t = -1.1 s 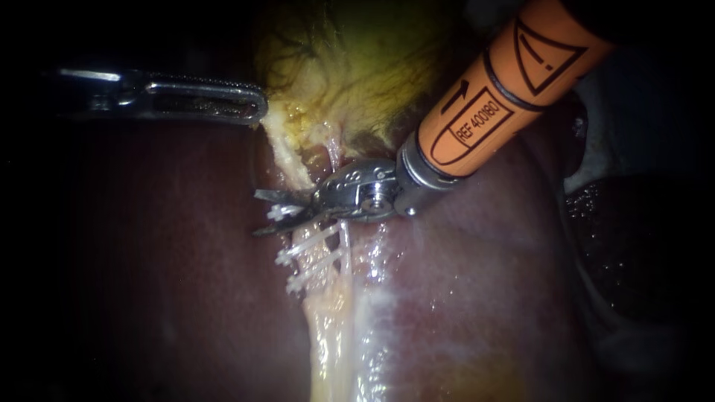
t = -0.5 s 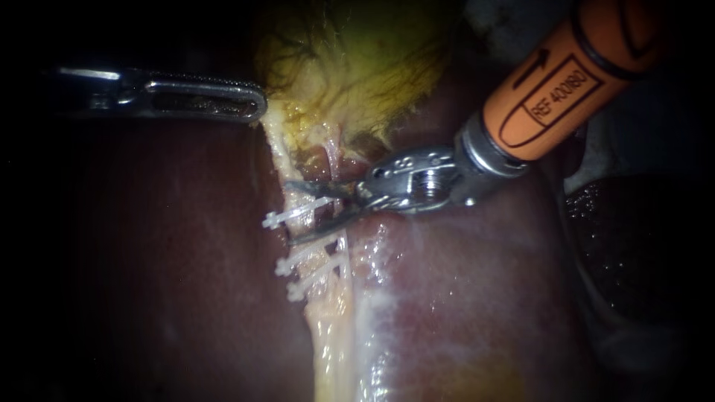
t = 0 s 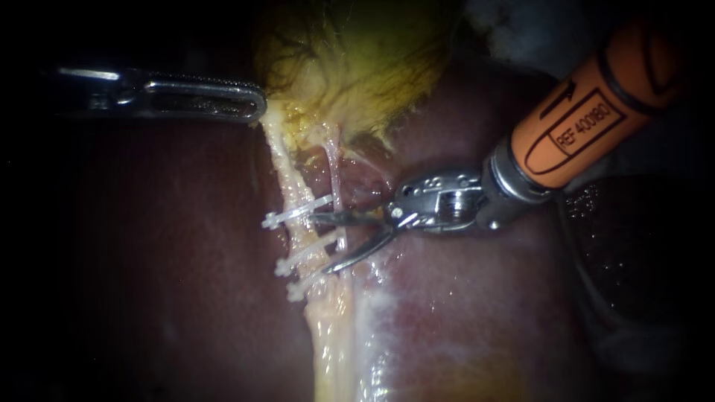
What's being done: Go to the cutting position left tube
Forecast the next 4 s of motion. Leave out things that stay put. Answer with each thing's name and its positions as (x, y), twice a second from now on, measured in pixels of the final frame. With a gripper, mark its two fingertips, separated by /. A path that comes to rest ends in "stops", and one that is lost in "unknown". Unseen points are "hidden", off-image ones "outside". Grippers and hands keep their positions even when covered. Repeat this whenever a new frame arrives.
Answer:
right gripper: (311, 217)/(321, 274) (320, 216)/(324, 262) (325, 212)/(321, 247) (319, 213)/(313, 241) (316, 214)/(311, 239) (314, 221)/(307, 234) (285, 227)/(290, 250) (257, 233)/(273, 267) (228, 239)/(256, 283)

